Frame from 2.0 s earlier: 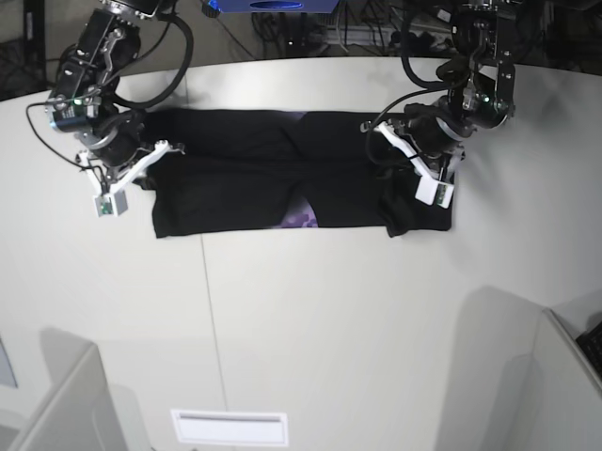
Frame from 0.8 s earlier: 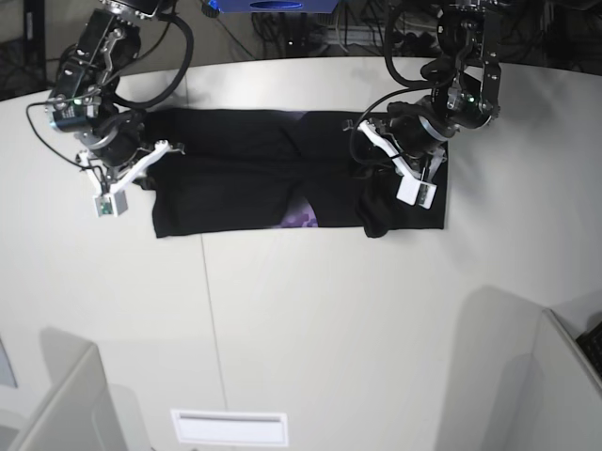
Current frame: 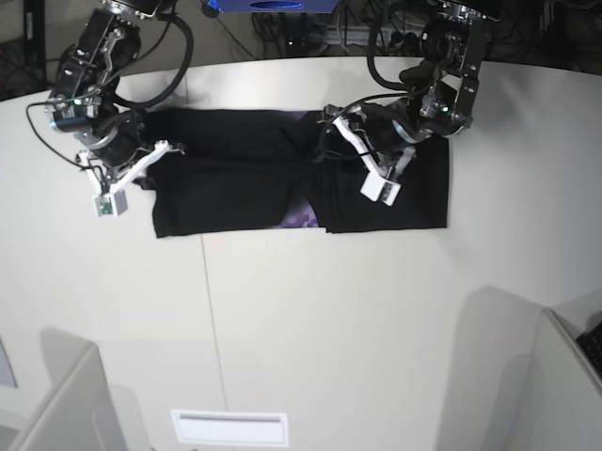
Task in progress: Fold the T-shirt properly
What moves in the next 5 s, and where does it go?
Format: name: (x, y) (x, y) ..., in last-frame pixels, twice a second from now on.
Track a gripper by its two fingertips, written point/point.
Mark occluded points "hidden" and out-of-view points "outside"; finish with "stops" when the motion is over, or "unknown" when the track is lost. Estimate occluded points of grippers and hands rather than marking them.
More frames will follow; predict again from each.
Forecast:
black T-shirt with sun print: (298, 172) (298, 172) (298, 172) (298, 172) (297, 172) (294, 172) (295, 173) (317, 175) (346, 176) (362, 176) (372, 175)
robot's left gripper: (338, 169)/(305, 157) (402, 181)/(399, 181) (530, 156)/(530, 156) (519, 151)/(519, 151) (502, 158)/(502, 158) (468, 166)/(468, 166) (437, 169)/(437, 169) (439, 162)/(439, 162) (471, 155)/(471, 155) (471, 152)/(471, 152) (472, 148)/(472, 148)
robot's right gripper: (155, 194)/(155, 194) (132, 195)/(128, 194) (156, 181)/(132, 178) (161, 191)/(144, 183) (181, 189)/(165, 183) (180, 178)/(177, 177) (177, 192)/(175, 192) (232, 211)/(229, 211) (310, 205)/(308, 205) (368, 207)/(366, 208) (405, 194)/(402, 195)

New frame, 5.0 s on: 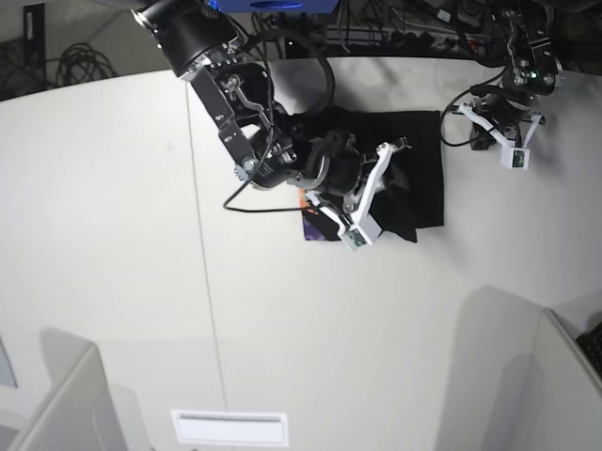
robot's left gripper: (472, 148)/(472, 148) (474, 141)/(474, 141) (475, 139)/(475, 139) (519, 117)/(519, 117) (519, 112)/(519, 112) (510, 115)/(509, 115) (523, 115)/(523, 115) (520, 119)/(520, 119) (502, 139)/(487, 137) (468, 178)/(424, 172) (445, 163)/(434, 162)
robot's right gripper: (405, 194)/(402, 195) (416, 197)/(413, 198) (422, 188)/(420, 189) (417, 184)/(411, 186) (433, 205)/(406, 216) (390, 247)/(390, 247) (359, 188)/(358, 188) (436, 165)/(435, 165) (351, 229)/(351, 229) (302, 222)/(302, 222) (302, 222)/(301, 222)

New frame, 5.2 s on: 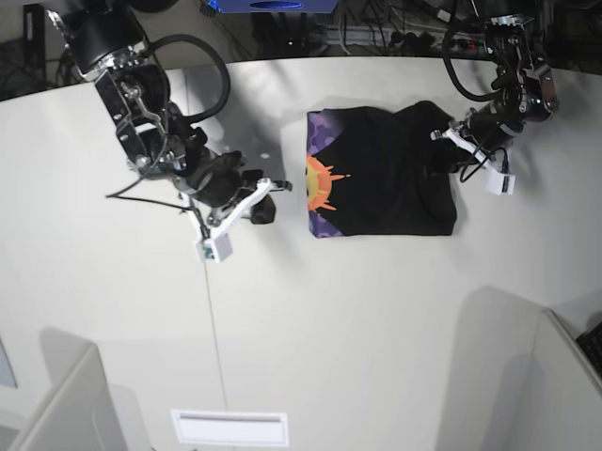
black T-shirt with sun print: (380, 171) (357, 166) (344, 159) (336, 166) (329, 165) stops
robot's left gripper: (440, 170)/(437, 170) (412, 181)/(409, 179) (387, 197)/(386, 194) (358, 217)/(358, 214) (330, 214)/(330, 211) (330, 216)/(330, 213) (326, 286)/(330, 231) (366, 326)/(359, 310) (412, 243)/(412, 242) (406, 105)/(405, 105) (416, 17)/(416, 17)
robot's right gripper: (272, 226)/(272, 226) (196, 209)/(196, 209) (147, 184)/(147, 184) (146, 165)/(146, 165) (154, 162)/(154, 162) (154, 163)/(154, 162) (156, 162)/(156, 162) (126, 164)/(126, 164) (125, 117)/(125, 117) (128, 44)/(128, 44) outside

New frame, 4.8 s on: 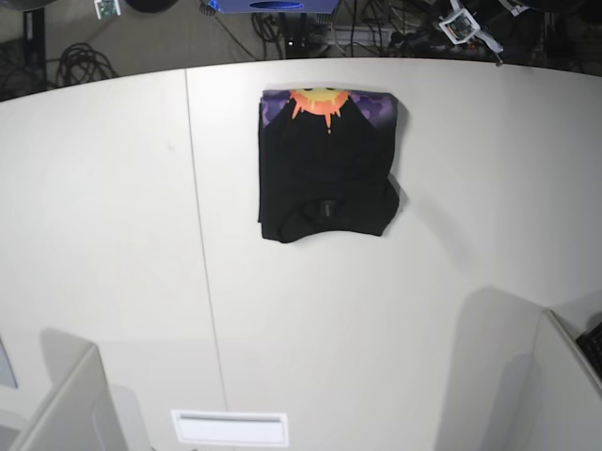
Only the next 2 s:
robot's left gripper: (411, 44)/(411, 44) outside outside outside outside

